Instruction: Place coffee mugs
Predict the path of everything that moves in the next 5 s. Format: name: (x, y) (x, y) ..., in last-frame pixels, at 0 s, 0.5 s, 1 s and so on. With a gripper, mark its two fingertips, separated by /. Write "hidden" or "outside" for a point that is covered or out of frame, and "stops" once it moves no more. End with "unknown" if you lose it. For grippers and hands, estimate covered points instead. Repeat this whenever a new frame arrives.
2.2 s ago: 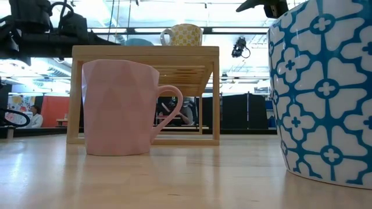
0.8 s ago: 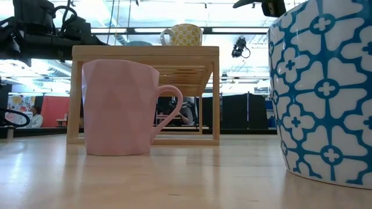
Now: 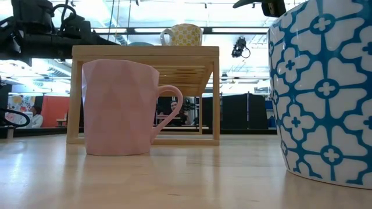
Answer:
light blue mug: (140, 56) (140, 56) (140, 56) (140, 56) (149, 57) stops
robot's left gripper: (120, 51)/(122, 46) (121, 25)/(123, 18) (113, 30)/(117, 27) (123, 53)/(126, 52) (130, 53)/(135, 52) (118, 29)/(121, 25) (109, 23)/(107, 13) (109, 20)/(105, 9) stops
robot's right gripper: outside/(232, 7) outside/(233, 7) outside/(233, 7) outside/(233, 7) outside/(233, 7) outside/(233, 6) outside (369, 17)/(354, 28) outside outside outside

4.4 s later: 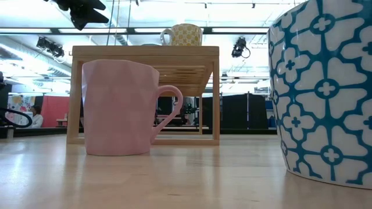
green faceted mug: hidden hidden hidden hidden (296, 36) (266, 27) (239, 21) (239, 22) (237, 23) stops
robot's left gripper: (109, 21)/(105, 10) (109, 21)/(105, 10) (109, 21)/(105, 10) (109, 21)/(105, 10) (124, 15)/(121, 3) outside outside outside (210, 10)/(214, 3) outside (217, 9)/(221, 6)
robot's right gripper: outside outside outside outside (328, 46)/(329, 46) (277, 18)/(278, 19) (260, 23)/(260, 24) stops

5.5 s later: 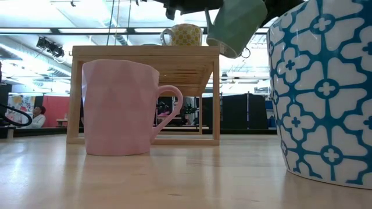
green faceted mug: (235, 24) (236, 24) (235, 26) (235, 25) (230, 13) (211, 0) hidden (126, 5) (127, 19) (129, 28) (133, 40)
robot's left gripper: (218, 6)/(219, 4) (219, 5)/(220, 4) (218, 5)/(220, 4) (218, 5)/(220, 4) outside outside outside outside (111, 5)/(112, 4) (111, 21)/(111, 20) (117, 37)/(117, 36)
robot's right gripper: (257, 24)/(259, 25) (257, 23)/(259, 25) (255, 21)/(261, 26) (255, 19)/(263, 27) (262, 6)/(269, 15) (274, 18)/(279, 25) (272, 37)/(277, 43) (266, 36)/(271, 44) (260, 31)/(264, 39) (253, 24)/(258, 33) (252, 23)/(256, 32)

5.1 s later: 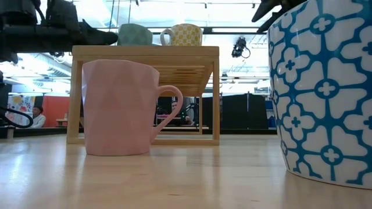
green faceted mug: (134, 42) (134, 43) (134, 44) (134, 44) (134, 44) (134, 44) (138, 45) (142, 46) stops
robot's left gripper: (117, 38)/(117, 37) (118, 40)/(118, 39) (118, 42)/(118, 40) (117, 44)/(118, 40) (117, 44)/(118, 39) (119, 50)/(121, 45) (122, 52)/(125, 48) (128, 54)/(131, 50) (127, 54)/(130, 50) (125, 48)/(128, 43) (116, 29)/(119, 24)

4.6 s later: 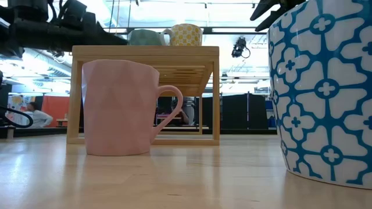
pink faceted mug: (123, 107) (123, 107) (123, 107) (123, 107) (123, 107) (123, 107) (123, 107) (120, 107) (110, 106) (99, 99) (94, 76)
robot's left gripper: (124, 46)/(127, 42) (115, 25)/(117, 19) outside outside outside (75, 57)/(90, 42) (86, 90)/(104, 79) (83, 91)/(98, 82) (66, 91)/(81, 81) (72, 89)/(82, 82) (68, 85)/(68, 85)
robot's right gripper: (250, 21)/(254, 30) (249, 19)/(253, 28) (250, 11)/(253, 21) (244, 15)/(246, 24) (244, 13)/(245, 22) (244, 10)/(243, 19) stops

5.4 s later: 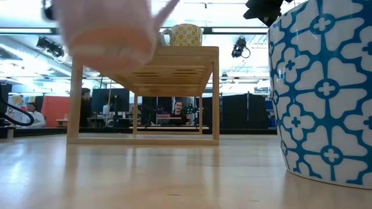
pink faceted mug: (107, 17) (163, 0) (144, 7) (144, 14) (145, 21) (145, 23) (146, 25) stops
robot's left gripper: (93, 20)/(93, 20) outside outside (137, 12)/(137, 12) (144, 26)/(144, 26) (147, 26)/(147, 26) (147, 27)/(146, 26) (147, 29)/(146, 26) (153, 9)/(153, 6) outside (90, 33)/(89, 33)
robot's right gripper: (245, 8)/(244, 17) (242, 3)/(240, 12) (242, 3)/(240, 12) outside/(232, 1) outside outside outside outside outside (196, 6)/(196, 13) (189, 27)/(192, 30)

